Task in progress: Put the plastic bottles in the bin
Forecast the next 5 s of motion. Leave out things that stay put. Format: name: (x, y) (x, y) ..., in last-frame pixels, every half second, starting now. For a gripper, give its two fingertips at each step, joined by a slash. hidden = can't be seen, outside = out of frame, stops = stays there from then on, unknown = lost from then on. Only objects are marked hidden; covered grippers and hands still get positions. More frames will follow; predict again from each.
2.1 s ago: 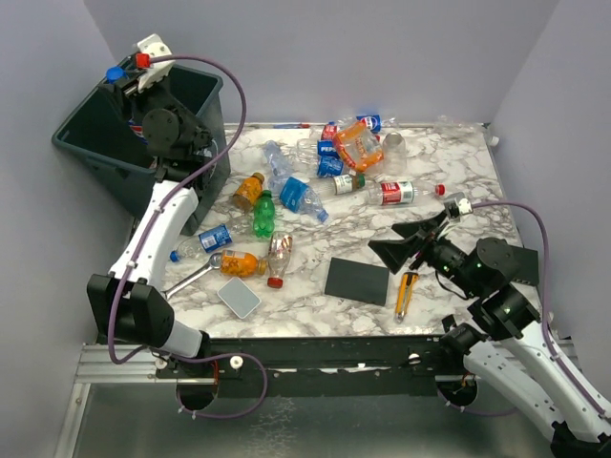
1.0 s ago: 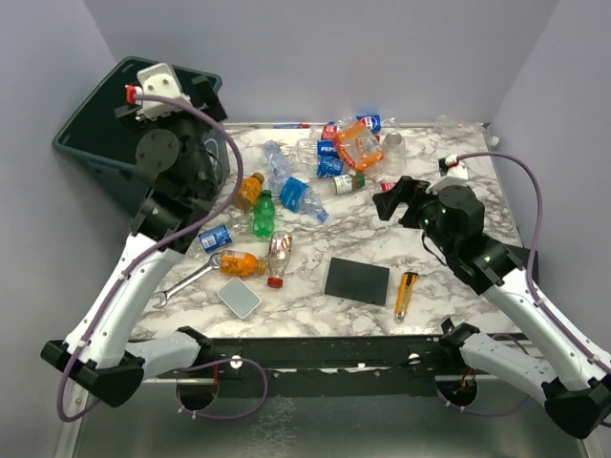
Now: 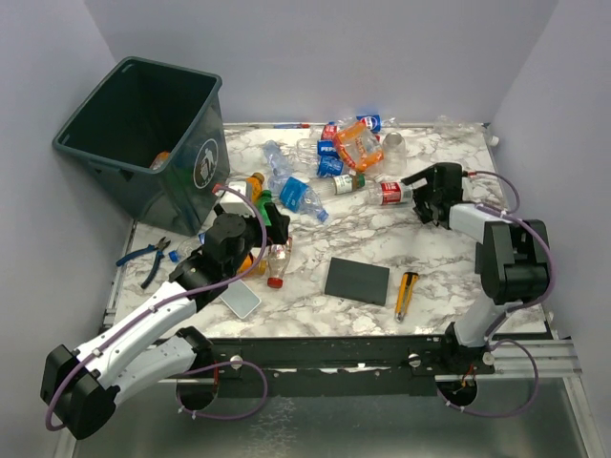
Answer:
large red-label water bottle: (404, 193) (403, 193) (389, 184) (346, 227) (337, 240) (340, 240) (304, 176) (258, 116) (173, 75) (173, 76) hidden
robot's left gripper: (255, 216)/(288, 216) (253, 215)/(286, 214) (251, 213)/(285, 212) (269, 181)/(300, 186) (317, 175)/(339, 191) (335, 193)/(342, 197) (323, 181)/(331, 184) (221, 65)/(237, 64) (161, 38)/(176, 34) (162, 46)/(175, 41) (173, 75)/(192, 70)
robot's right gripper: (405, 180)/(415, 207) (400, 183)/(408, 202) (399, 188)/(409, 200) (335, 234)/(345, 222) (330, 248)/(338, 234) (332, 248)/(341, 234) (327, 250)/(346, 223) (362, 216)/(386, 197) (361, 236)/(386, 225) (369, 243)/(392, 232) (370, 242)/(395, 231)

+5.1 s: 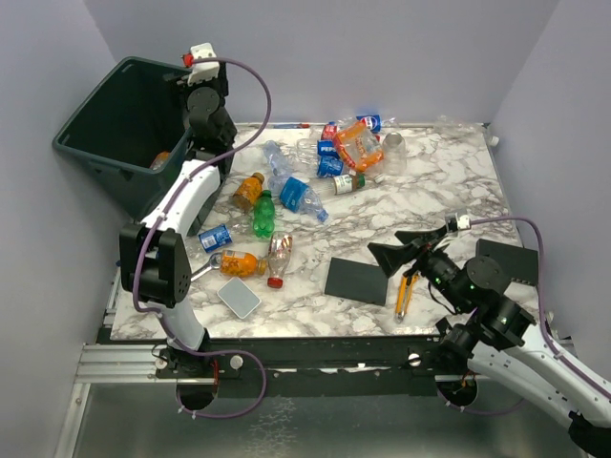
small clear red-capped bottle: (279, 259) (279, 259) (279, 259) (279, 259) (279, 259) (279, 260) (281, 259) (287, 253) (294, 244) (312, 225) (319, 222)
robot's left gripper: (167, 77)/(199, 67) (183, 46)/(231, 34) (277, 166)/(316, 179) (251, 220)/(288, 226) (240, 220)/(278, 220) (241, 221)/(278, 220) (236, 235)/(270, 230) (239, 243)/(272, 239) (236, 238)/(267, 233) (240, 233)/(268, 227) (273, 218)/(299, 222)
robot's right gripper: (370, 242)/(395, 231) (366, 231)/(394, 223) (349, 223)/(381, 221) (309, 248)/(335, 245) (274, 236)/(298, 237) (273, 242)/(297, 243) (278, 244)/(292, 246) (290, 246)/(305, 249) (299, 223)/(314, 228) (326, 209)/(337, 216) (334, 196)/(341, 200)

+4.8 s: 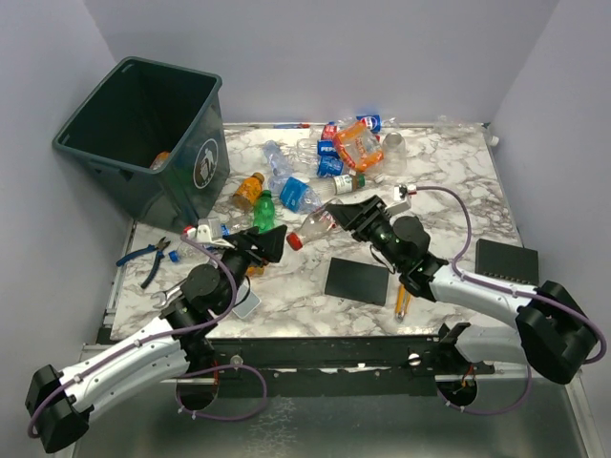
small clear red-capped bottle: (316, 225) (324, 218) (327, 215) (330, 215) (328, 230) (320, 255) (328, 263) (338, 256) (343, 237) (347, 227) (348, 224)
robot's left gripper: (259, 227)/(285, 226) (293, 219)/(313, 228) (317, 232)/(323, 236) (307, 222)/(315, 230) (313, 254)/(317, 271) (309, 254)/(310, 273) (323, 252)/(322, 270) (331, 246)/(331, 271) (318, 198)/(335, 244) (324, 173)/(348, 193) (343, 183)/(359, 197)
robot's right gripper: (329, 206)/(337, 212) (346, 193)/(351, 194) (340, 200)/(344, 197) (341, 209)/(358, 197) (360, 231)/(377, 195) (334, 266)/(340, 234) (330, 279)/(335, 256) (334, 274)/(338, 258) (336, 244)/(344, 230) (332, 235)/(340, 222) (332, 233)/(340, 220)

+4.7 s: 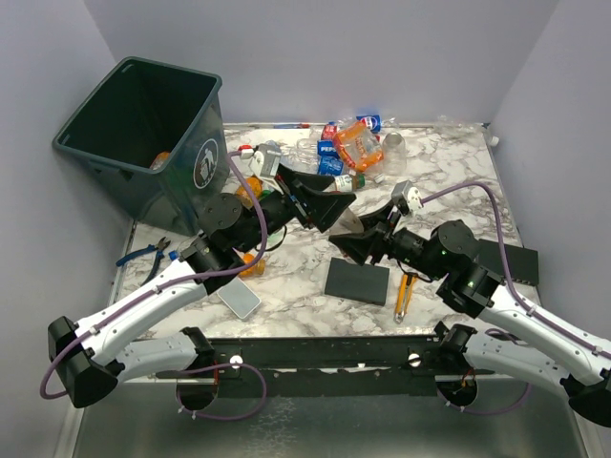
small clear red-capped bottle: (347, 225) (348, 223) (305, 194) (231, 146) (158, 98) hidden hidden hidden hidden hidden hidden
crumpled bottle with light blue label: hidden (299, 197) (299, 197) (299, 197) (299, 197) (299, 197) (299, 197) (299, 197) (299, 197) (301, 197) (312, 200)
robot's left gripper: (335, 178)/(354, 193) (347, 186)/(360, 198) (331, 163)/(344, 170) (183, 45)/(204, 40) (114, 65)/(128, 53) (148, 42)/(187, 16) (243, 138)/(284, 135) (228, 211)/(265, 211) (227, 217)/(263, 217) stops
robot's right gripper: (332, 234)/(340, 221) (332, 232)/(340, 219) (330, 235)/(349, 208) (354, 251)/(372, 227) (360, 262)/(379, 249) (362, 261)/(384, 251) (341, 229)/(373, 225) (315, 210)/(343, 208) (314, 218)/(340, 211) (312, 214)/(321, 210) (327, 223)/(335, 220)

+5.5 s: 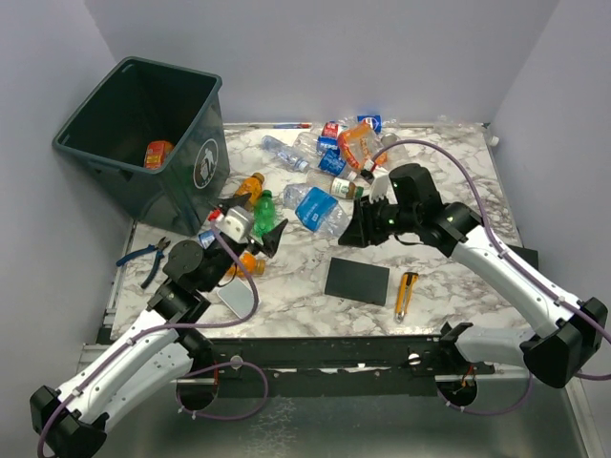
crumpled bottle with light blue label: (317, 210) (311, 220) (310, 223) (311, 224) (317, 211) (323, 193) (322, 194) (316, 196) (324, 209) (298, 166) (272, 123)
robot's left gripper: (254, 194)/(287, 218) (302, 220)/(303, 253) (319, 216)/(317, 232) (319, 213)/(319, 219) (326, 217)/(330, 224) (336, 186)/(338, 189) (339, 191)/(338, 194) (329, 185)/(331, 199) (301, 159)/(311, 176) (323, 164)/(326, 166) (277, 91)/(288, 94)
robot's right gripper: (341, 241)/(348, 237) (338, 250)/(345, 247) (337, 255)/(342, 252) (336, 252)/(350, 242) (372, 235)/(391, 210) (353, 248)/(365, 219) (336, 232)/(343, 207) (327, 230)/(328, 220) (335, 241)/(337, 231) (337, 242)/(339, 233) (346, 250)/(356, 221)

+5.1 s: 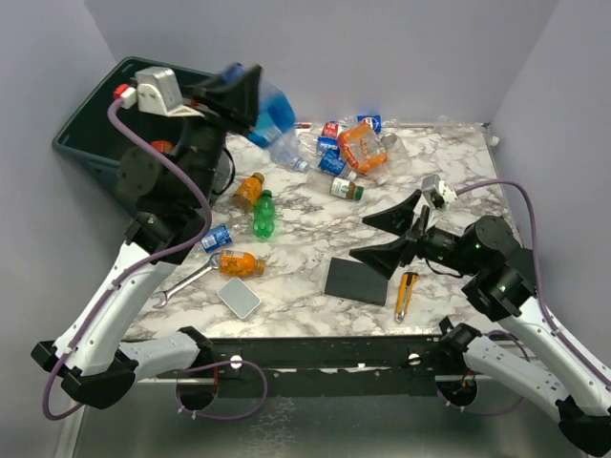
crumpled bottle with light blue label: (266, 114) hidden (155, 124) hidden hidden hidden hidden hidden hidden hidden hidden
clear jar with silver lid: (396, 154) (396, 154) (396, 154) (396, 154) (396, 154) (396, 154) (396, 154) (393, 150) (390, 146) (384, 153) (367, 224)
robot's left gripper: (242, 64)/(256, 64) (127, 57)/(140, 49) (115, 88)/(136, 68) (162, 66)/(207, 44) (261, 172)/(297, 179) (244, 213)/(278, 215) (247, 219)/(280, 221) (249, 221)/(282, 224) (247, 219)/(281, 222) (239, 211)/(272, 208) (297, 156)/(320, 165)
robot's right gripper: (351, 248)/(363, 218) (366, 241)/(390, 227) (369, 247)/(393, 239) (375, 229)/(403, 227) (387, 188)/(417, 201) (396, 166)/(419, 185) (392, 142)/(416, 155) (384, 149)/(406, 158) (385, 164)/(401, 172) (363, 160)/(382, 157) (357, 242)/(365, 223)

